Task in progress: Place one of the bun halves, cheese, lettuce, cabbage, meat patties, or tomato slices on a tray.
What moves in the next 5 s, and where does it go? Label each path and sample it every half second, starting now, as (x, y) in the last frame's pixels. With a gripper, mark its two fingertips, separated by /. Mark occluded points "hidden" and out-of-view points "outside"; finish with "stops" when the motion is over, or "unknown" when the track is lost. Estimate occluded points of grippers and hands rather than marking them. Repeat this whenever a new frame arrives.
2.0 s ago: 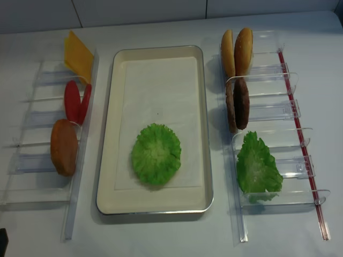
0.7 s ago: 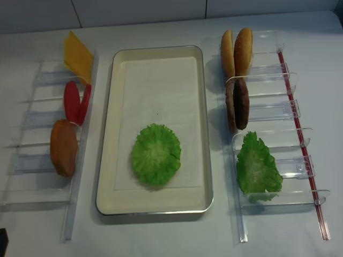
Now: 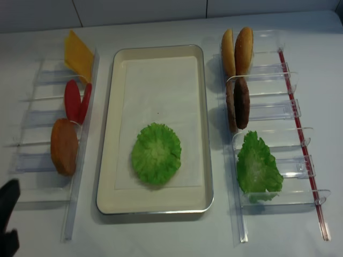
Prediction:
red tomato slice: (85, 104) (85, 104) (85, 104) (85, 104) (85, 104) (85, 104) (85, 104) (84, 104) (83, 101) (80, 94) hidden
black robot gripper: (16, 180)/(18, 184) (56, 108)/(55, 113) (86, 100)/(78, 100) (93, 96)/(77, 96) (95, 94)/(78, 95) (94, 97)/(79, 98) (93, 100)/(80, 100) (89, 101)/(82, 101) (86, 99)/(81, 99) (81, 90)/(77, 90) (72, 77)/(67, 77)

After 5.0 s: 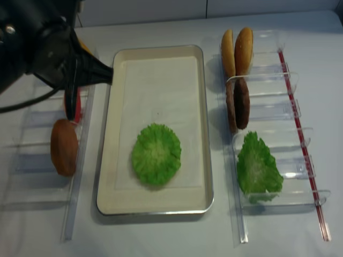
red tomato slice: hidden (120, 116) (147, 126) (156, 138) (156, 147) (155, 148) (153, 151) stops
black robot gripper: (68, 74)/(63, 74) (117, 109)/(113, 110) (140, 121)/(137, 124) (148, 133)/(145, 136) (148, 142)/(145, 145) (148, 143)/(144, 147) (155, 135)/(139, 143) (135, 115)/(120, 125) (102, 92)/(95, 100) (70, 76)/(66, 81) outside

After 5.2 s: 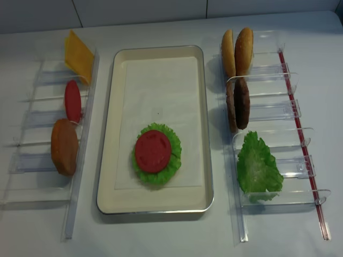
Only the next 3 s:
black robot gripper: outside outside (27, 239)/(29, 244) (24, 237)/(26, 242) (19, 234)/(21, 238) (13, 231)/(15, 235) (11, 230)/(13, 235)

